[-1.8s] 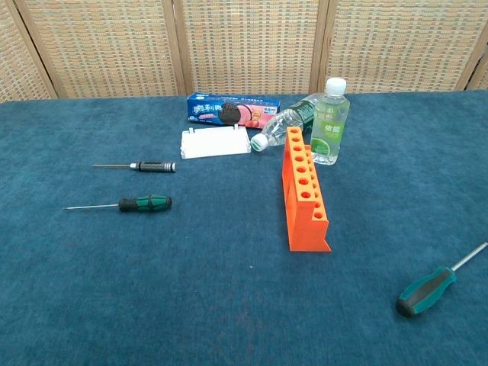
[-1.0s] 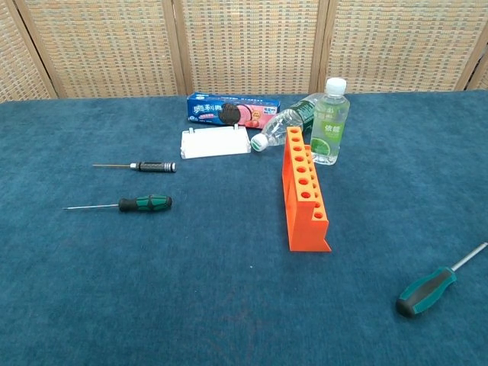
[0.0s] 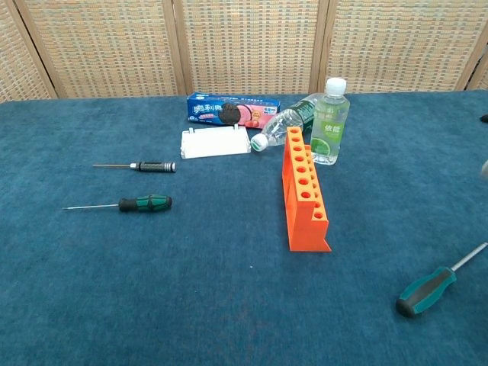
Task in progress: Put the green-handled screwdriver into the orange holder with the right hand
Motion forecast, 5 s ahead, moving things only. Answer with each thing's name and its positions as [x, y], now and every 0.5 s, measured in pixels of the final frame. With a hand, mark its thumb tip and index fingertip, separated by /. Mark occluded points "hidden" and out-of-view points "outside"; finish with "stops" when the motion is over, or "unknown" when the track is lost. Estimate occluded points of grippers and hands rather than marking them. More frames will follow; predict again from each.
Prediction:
large teal and black screwdriver: [435, 285] [435, 285] [435, 285] [435, 285] [435, 285] [435, 285] [435, 285] [435, 285] [436, 286] [435, 287] [424, 251]
five-fingered robot hand: outside outside [430, 306]/[396, 256] [426, 310]/[396, 264] [428, 315]/[399, 271] [426, 321]/[398, 279] [426, 322]/[399, 282] [423, 324]/[401, 288] [424, 322]/[402, 288] [421, 318]/[405, 284] [414, 273]/[404, 240]

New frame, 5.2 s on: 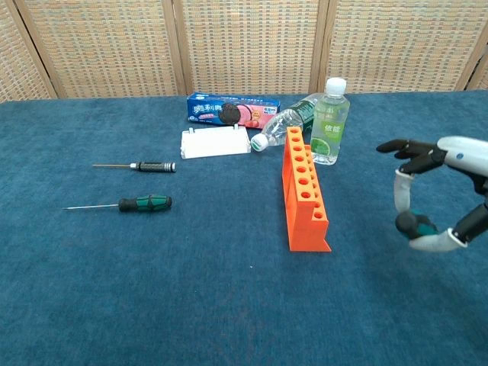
large teal and black screwdriver: [417, 226] [408, 127] [394, 83] [368, 55] [342, 66] [324, 56] [303, 59] [301, 67] [302, 73] [303, 65] [313, 60]
five-fingered robot hand: [411, 244]/[403, 212] [411, 130]/[408, 101] [397, 82]/[393, 50] [372, 43]/[369, 13] [345, 40]/[347, 10] [323, 27]/[326, 0] [300, 30]/[306, 4] [298, 44]/[304, 16] [298, 53]/[304, 25] [300, 43]/[306, 16] [311, 37]/[316, 9]

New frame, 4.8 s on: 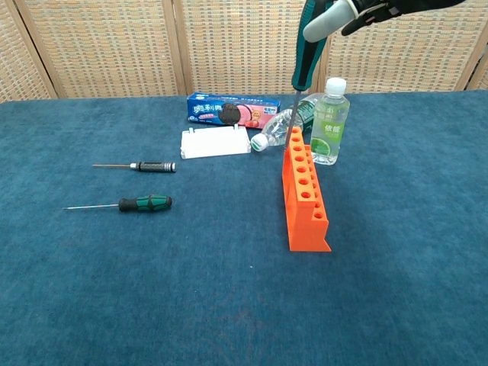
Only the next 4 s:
large teal and black screwdriver: [307, 59] [321, 62] [322, 75] [318, 90] [301, 121] [291, 144] [295, 147] stops
orange holder: [305, 193] [305, 193] [305, 193] [305, 194] [303, 198] [300, 205] stops
five-fingered robot hand: [305, 35]/[310, 8] [319, 39]/[325, 11] [321, 52]/[326, 24] [315, 73]/[321, 46] [296, 107]/[300, 81] [286, 130]/[290, 106] [287, 122]/[281, 102] [338, 75]/[322, 50] outside

